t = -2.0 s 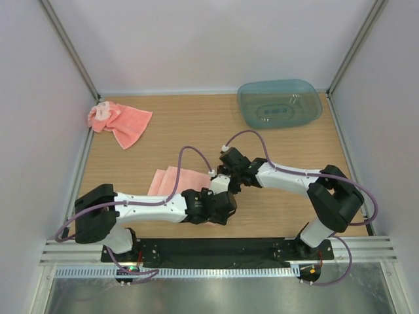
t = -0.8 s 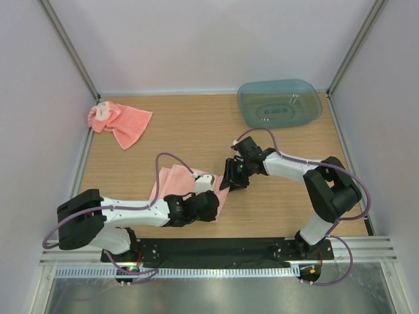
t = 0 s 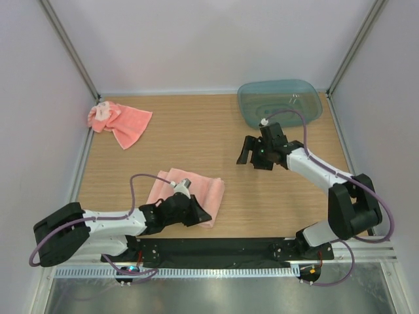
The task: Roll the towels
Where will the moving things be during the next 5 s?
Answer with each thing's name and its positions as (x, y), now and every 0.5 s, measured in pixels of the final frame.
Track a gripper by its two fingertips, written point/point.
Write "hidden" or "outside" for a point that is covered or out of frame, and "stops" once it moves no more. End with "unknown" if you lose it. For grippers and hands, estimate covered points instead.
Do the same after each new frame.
plain light pink towel: (186, 195) (184, 196) (182, 196) (183, 196) (190, 193) (196, 192) (197, 191) (196, 191) (194, 192) (193, 193) (205, 196)
robot's left gripper: (208, 217)/(210, 217) (205, 214)/(206, 214) (206, 214)/(207, 213) (204, 214)/(207, 211) (202, 208)/(210, 206) (216, 207)/(230, 211) (214, 213)/(228, 219) (212, 213)/(220, 216) (214, 213)/(217, 214) (209, 211)/(212, 211) (213, 214)/(215, 215)
robot's right gripper: (238, 163)/(254, 167) (220, 188)/(234, 190) (207, 194)/(215, 195) (208, 193)/(210, 194) (214, 188)/(218, 188) (220, 192)/(224, 192) (220, 193)/(224, 193) (219, 194)/(223, 194) (212, 191)/(223, 192) (215, 190)/(221, 191) (237, 174)/(252, 178)

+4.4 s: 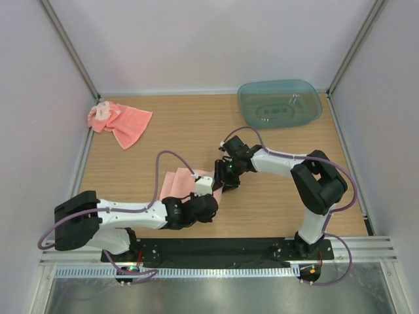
plain light pink towel: (191, 192) (205, 196) (202, 199) (198, 201) (196, 201) (197, 199) (199, 197) (204, 196) (210, 195) stops
robot's left gripper: (209, 211)/(212, 212) (214, 210)/(216, 211) (212, 217)/(214, 217) (205, 218)/(206, 216) (204, 218)/(205, 217) (202, 218)/(204, 216) (194, 219)/(203, 214) (200, 205)/(213, 208) (215, 207)/(229, 214) (207, 211)/(222, 219) (209, 213)/(216, 216)
robot's right gripper: (214, 190)/(221, 191) (228, 181)/(242, 184) (240, 164)/(257, 169) (231, 180)/(243, 186) (216, 188)/(227, 192) (205, 191)/(210, 193) (207, 189)/(212, 190) (218, 186)/(226, 187) (220, 187)/(228, 188) (217, 188)/(228, 189) (219, 186)/(233, 188)

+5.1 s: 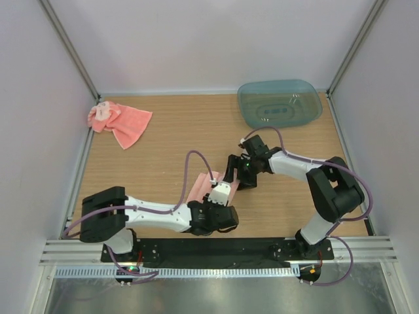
plain light pink towel: (212, 196) (214, 198) (213, 196) (210, 196) (207, 198) (203, 198) (199, 198) (198, 198) (198, 198) (197, 197) (193, 196)
robot's left gripper: (210, 212)/(217, 215) (210, 216)/(217, 218) (211, 214)/(217, 214) (213, 216)/(217, 213) (208, 218)/(212, 215) (199, 222)/(211, 215) (181, 216)/(198, 211) (173, 204)/(193, 199) (181, 199)/(198, 193) (184, 197)/(195, 193) (176, 199)/(187, 194)
robot's right gripper: (224, 184)/(239, 188) (247, 170)/(265, 177) (242, 175)/(257, 181) (228, 180)/(241, 185) (211, 191)/(221, 194) (203, 190)/(214, 190) (201, 188)/(214, 187) (201, 189)/(214, 187) (202, 190)/(216, 188) (202, 189)/(219, 186) (198, 186)/(218, 182)

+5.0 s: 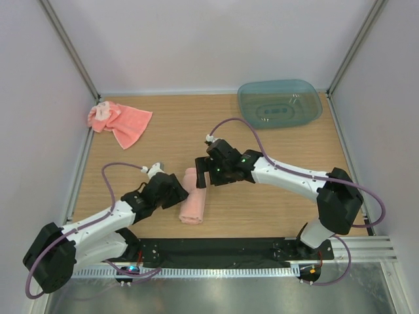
plain light pink towel: (193, 196) (196, 196) (195, 196) (190, 199) (186, 201) (212, 140) (254, 94) (266, 97) (252, 108) (247, 109) (253, 108)
translucent teal bin: (280, 103) (280, 103) (280, 103) (280, 103) (280, 103) (280, 103) (280, 103) (277, 104) (268, 108) (265, 109) (271, 108)
robot's left gripper: (176, 199)/(187, 194) (173, 203)/(183, 198) (173, 203)/(183, 198) (172, 203)/(182, 198) (167, 203)/(179, 198) (162, 187)/(177, 183) (150, 182)/(168, 181) (150, 183)/(168, 182) (150, 183)/(167, 182) stops
robot's right gripper: (198, 186)/(218, 182) (194, 197)/(212, 195) (188, 200)/(205, 199) (184, 204)/(196, 204) (184, 205)/(189, 206) (211, 142)/(216, 143) (257, 97)/(262, 98) (262, 101)/(266, 103) (249, 115)/(252, 117) (243, 111)/(249, 118) (253, 107)/(265, 114)

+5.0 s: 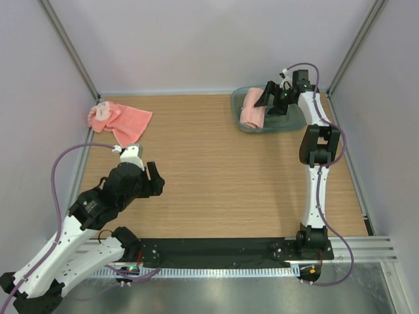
coral rabbit-print towel: (121, 122) (121, 122) (121, 122) (121, 122) (121, 122) (121, 122) (122, 121) (124, 121) (141, 137) (189, 161) (202, 162)
robot's left gripper: (148, 181)/(164, 181) (147, 181)/(164, 180) (148, 176)/(170, 173) (130, 150)/(151, 138) (121, 154)/(137, 139) (122, 153)/(134, 138) (129, 141)/(131, 138) (137, 140)/(137, 139) (181, 154)/(181, 154) (240, 172)/(248, 170) (175, 165)/(193, 157)
robot's right gripper: (254, 107)/(266, 113) (260, 105)/(274, 113) (215, 158)/(232, 154) (218, 182)/(237, 173) (227, 191)/(247, 182) (229, 196)/(248, 188) (230, 198)/(249, 190) (229, 199)/(249, 192) (241, 186)/(264, 183) (267, 174)/(293, 178) (246, 170)/(268, 176)

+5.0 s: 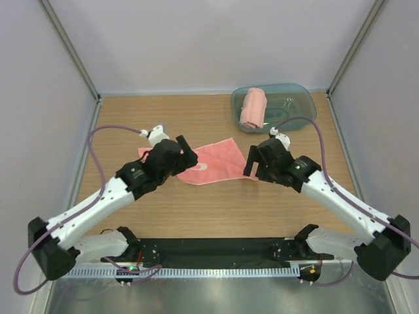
coral rabbit-print towel: (202, 162) (202, 162) (202, 162) (203, 161) (240, 134) (279, 169) (227, 160) (218, 174) stops
robot's left gripper: (178, 164)/(196, 156) (150, 183)/(169, 174) (146, 185)/(166, 176) (143, 187)/(164, 178) (151, 188)/(171, 181) (170, 190)/(188, 185) (167, 186)/(186, 182) (159, 187)/(178, 182) (173, 203)/(190, 198) (185, 198)/(193, 196) (185, 198)/(186, 198)
robot's right gripper: (246, 170)/(269, 176) (239, 172)/(258, 179) (241, 175)/(259, 181) (251, 178)/(252, 178) (263, 102)/(263, 103) (253, 129)/(254, 129) (256, 105)/(257, 105) (270, 187)/(270, 187) (270, 181)/(270, 181) stops

